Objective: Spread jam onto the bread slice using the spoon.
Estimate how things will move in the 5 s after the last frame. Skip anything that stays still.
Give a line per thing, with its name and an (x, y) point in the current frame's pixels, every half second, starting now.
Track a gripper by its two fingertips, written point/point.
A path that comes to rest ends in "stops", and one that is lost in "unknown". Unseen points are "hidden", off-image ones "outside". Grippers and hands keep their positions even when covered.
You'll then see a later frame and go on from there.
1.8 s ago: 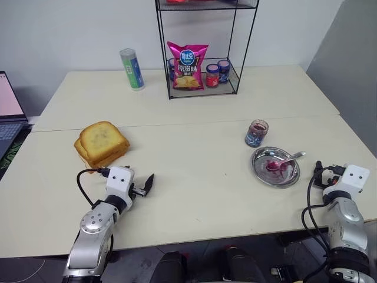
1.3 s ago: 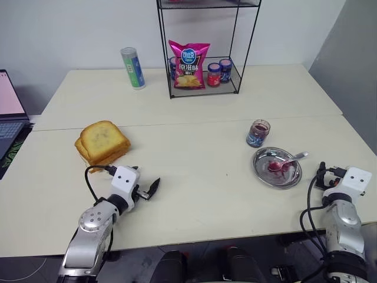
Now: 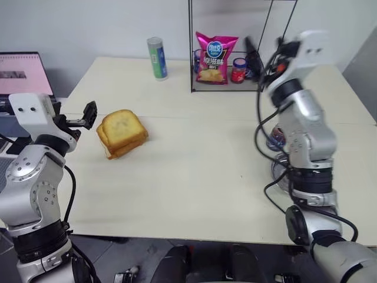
toasted bread slice: (124, 128) (123, 127) (125, 126) (125, 126) (121, 123) (179, 110) (205, 155) (208, 164) (210, 165) (209, 165) (207, 165)
left gripper: (59, 102)/(94, 101) (92, 140)/(116, 134) (115, 146)/(129, 134) (118, 142)/(127, 132) (116, 133)/(118, 128) (167, 123)/(170, 119) (194, 165)/(197, 161) (187, 167)/(197, 170) (191, 143)/(205, 165) (205, 138)/(217, 164) (220, 138)/(230, 166)
right gripper: (247, 37)/(280, 38) (186, 125)/(204, 109) (183, 140)/(199, 122) (186, 139)/(203, 122) (188, 136)/(206, 120) (211, 140)/(228, 123) (217, 164)/(232, 146) (221, 170)/(236, 153) (271, 149)/(289, 144) (293, 148)/(305, 142) (305, 153)/(309, 143)

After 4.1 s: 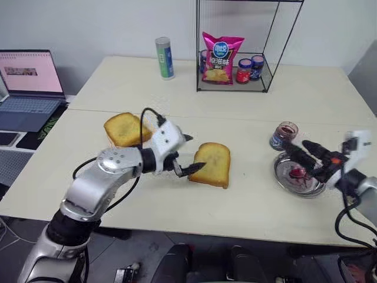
metal spoon: (311, 169) (308, 167) (305, 165) (303, 164) (303, 162) (306, 157) (301, 126) (296, 104) (287, 112) (283, 117) (285, 117)
left gripper: (193, 138)/(207, 163) (208, 138)/(220, 165) (224, 138)/(232, 166) (235, 138)/(243, 167) (236, 138)/(243, 167) (236, 134)/(245, 163) (232, 124)/(246, 148) (227, 117)/(246, 137) stops
right gripper: (283, 143)/(302, 142) (295, 149)/(306, 143) (308, 155)/(310, 143) (317, 158)/(312, 144) (315, 155)/(313, 145) (316, 148)/(314, 143) (309, 115)/(307, 110) (302, 91)/(301, 85) (289, 101)/(287, 96) (283, 110)/(280, 105) (288, 110)/(286, 104)

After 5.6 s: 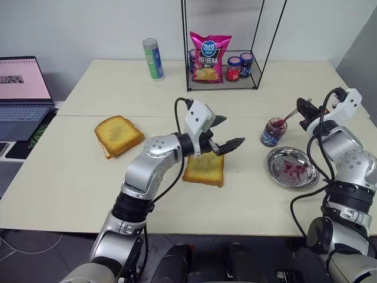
metal spoon: (290, 114) (295, 114) (294, 97) (215, 101) (200, 141) (203, 141) (203, 146) (216, 145) (208, 136) (209, 141) (214, 145)
left gripper: (227, 118)/(245, 139) (226, 118)/(244, 139) (216, 114)/(233, 136) (170, 146)/(188, 166) (161, 168)/(181, 186) (165, 164)/(185, 182) (166, 162)/(185, 181) (166, 159)/(185, 178) stops
right gripper: (298, 106)/(298, 99) (305, 107)/(305, 101) (309, 91)/(311, 83) (221, 80)/(220, 74) (187, 130)/(191, 126) (188, 130)/(193, 126) (206, 133)/(204, 127) (221, 134)/(220, 128) (213, 123)/(211, 117) (213, 128)/(211, 122) (219, 133)/(216, 127)

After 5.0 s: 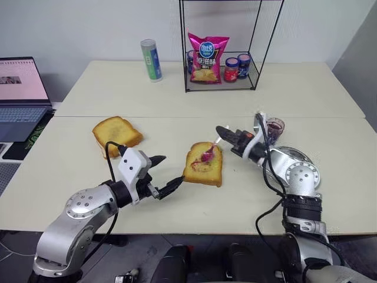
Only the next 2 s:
metal spoon: (214, 145) (229, 121) (312, 139) (307, 153) (302, 164)
left gripper: (166, 157)/(185, 176) (172, 142)/(187, 167) (237, 147)/(242, 178) (240, 148)/(244, 179) (242, 149)/(246, 179)
right gripper: (219, 133)/(216, 127) (237, 104)/(235, 98) (322, 128)/(322, 121) (323, 141)/(323, 133) (325, 150)/(326, 141)

